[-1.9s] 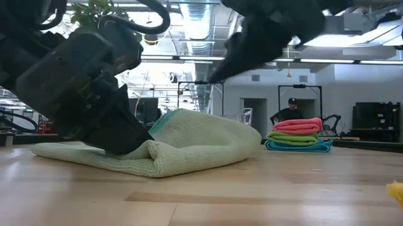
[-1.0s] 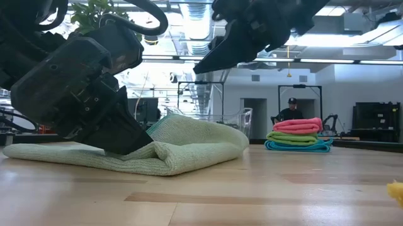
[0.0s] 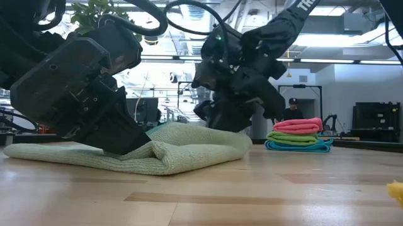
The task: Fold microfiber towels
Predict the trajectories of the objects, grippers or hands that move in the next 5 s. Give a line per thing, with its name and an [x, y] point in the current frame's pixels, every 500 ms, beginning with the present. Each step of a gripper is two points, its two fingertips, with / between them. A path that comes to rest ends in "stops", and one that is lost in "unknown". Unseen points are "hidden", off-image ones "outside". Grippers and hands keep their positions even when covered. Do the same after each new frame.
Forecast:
pale green microfiber towel: [150, 151] [147, 148] [148, 148] [149, 148] [151, 150] [158, 152] [159, 149] [156, 153] [151, 154] [145, 155] [140, 156]
robot's left gripper: [148, 174]/[148, 174] [149, 174]/[149, 174] [146, 174]/[146, 174] [148, 173]/[148, 173] [149, 173]/[149, 173] [149, 173]/[149, 173] [150, 172]/[150, 172] [148, 173]/[148, 173] [147, 170]/[147, 170] [126, 157]/[126, 157] [119, 115]/[119, 115]
robot's right gripper: [206, 149]/[202, 149] [189, 108]/[189, 108] [199, 94]/[193, 99] [180, 117]/[166, 124] [190, 131]/[174, 136] [196, 148]/[196, 148] [190, 130]/[188, 130] [181, 99]/[177, 102] [185, 103]/[183, 107] [172, 156]/[172, 157] [169, 152]/[170, 152]

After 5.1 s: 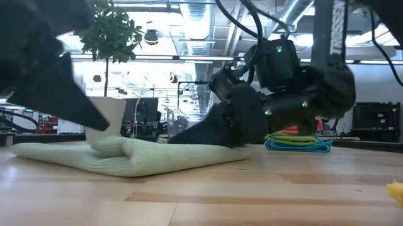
pale green microfiber towel: [139, 156] [159, 157] [177, 158] [177, 159] [174, 158] [175, 157] [175, 161] [169, 160] [168, 161] [169, 161] [164, 164]
robot's left gripper: [104, 128]/[104, 128] [85, 160]/[85, 160] [104, 160]/[104, 160] [107, 157]/[107, 157] [112, 150]/[112, 150] [112, 150]/[112, 150] [114, 140]/[114, 140] [134, 88]/[134, 88] [185, 132]/[185, 132] [167, 158]/[167, 158] [160, 166]/[160, 166]
robot's right gripper: [170, 146]/[170, 148] [169, 75]/[169, 81] [143, 135]/[149, 136] [164, 151]/[168, 147] [163, 154]/[163, 154] [151, 148]/[152, 147] [151, 162]/[153, 159] [146, 62]/[153, 75] [210, 126]/[211, 126] [205, 88]/[205, 92] [178, 159]/[183, 154]

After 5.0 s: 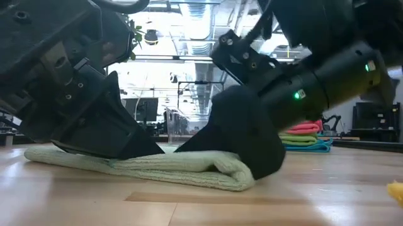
pale green microfiber towel: [164, 164] [169, 163] [165, 163] [168, 163] [166, 163] [162, 163] [154, 164] stops
robot's left gripper: [160, 166]/[160, 166] [159, 168]/[159, 168] [158, 168]/[158, 168] [157, 169]/[157, 169] [165, 158]/[165, 158] [158, 172]/[158, 172] [144, 152]/[144, 152] [104, 53]/[104, 53] [34, 143]/[34, 143] [18, 158]/[22, 156] [18, 174]/[24, 172]
robot's right gripper: [178, 159]/[183, 154] [199, 133]/[204, 131] [209, 151]/[213, 149] [207, 151]/[212, 149] [200, 68]/[200, 74] [166, 177]/[167, 175] [171, 188]/[171, 184] [173, 195]/[173, 191] [172, 197]/[173, 191] [172, 196]/[172, 191] [167, 189]/[168, 185]

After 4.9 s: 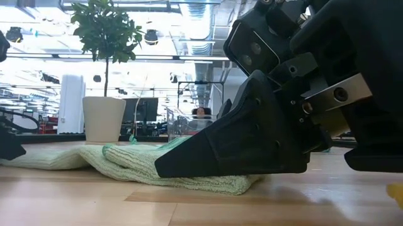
pale green microfiber towel: [149, 164] [162, 164] [169, 159] [166, 143] [169, 134] [179, 137] [194, 144] [208, 146] [219, 151] [233, 152] [247, 149]
robot's left gripper: [17, 170]/[22, 168] [29, 159]/[30, 159] [68, 127]/[68, 127] [120, 84]/[120, 84] [176, 34]/[176, 33] [192, 73]/[193, 72] [207, 75]/[208, 74] [224, 63]/[224, 62] [255, 105]/[256, 105] [268, 92]/[269, 91] [287, 70]/[293, 62]
robot's right gripper: [168, 194]/[169, 189] [166, 77]/[164, 87] [186, 88]/[188, 92] [190, 169]/[194, 167] [190, 166]/[194, 165] [189, 165]/[193, 164] [234, 116]/[232, 119] [275, 11]/[271, 22] [221, 42]/[223, 49] [228, 116]/[229, 117] [267, 145]/[266, 144]

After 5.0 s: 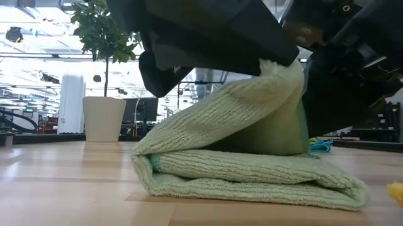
pale green microfiber towel: [247, 149] [256, 150] [264, 150] [280, 157] [301, 163] [304, 156] [275, 150] [221, 140] [205, 143] stops
robot's left gripper: [287, 70]/[293, 62] [311, 14]/outside [229, 95]/[244, 80] [216, 124]/[225, 119] [241, 98]/[252, 93] [239, 122]/[249, 119] [205, 117]/[210, 118] [142, 37]/[145, 35] [144, 56]/[154, 50] [159, 85]/[170, 82] [152, 86]/[163, 85]
robot's right gripper: [267, 145]/[266, 144] [282, 161]/[280, 158] [276, 71]/[274, 78] [309, 179]/[298, 180] [338, 198]/[323, 194] [288, 80]/[287, 83] [273, 165]/[276, 164] [220, 132]/[223, 132] [252, 88]/[258, 92] [236, 140]/[239, 139] [233, 113]/[235, 116]

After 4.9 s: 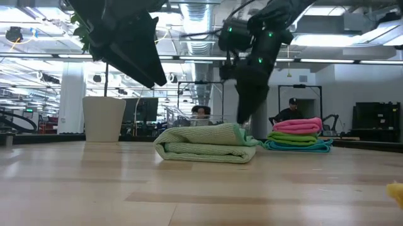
pale green microfiber towel: [205, 143] [205, 143] [206, 144] [237, 144] [279, 122] [291, 106] [292, 96] [294, 99] [295, 110] stops
robot's left gripper: [152, 87]/[163, 85] [153, 86]/[163, 85] [153, 85]/[163, 85] [150, 85]/[159, 86] [148, 83]/[158, 85] [147, 84]/[156, 87] [145, 86]/[154, 90] stops
robot's right gripper: [239, 123]/[241, 125] [227, 135]/[228, 136] [229, 160]/[229, 159] [243, 150]/[243, 150] [280, 97]/[280, 97] [295, 84]/[295, 84] [292, 73]/[292, 74] [294, 81]/[294, 82] [297, 108]/[297, 108] [296, 107]/[296, 108] [269, 70]/[272, 74]

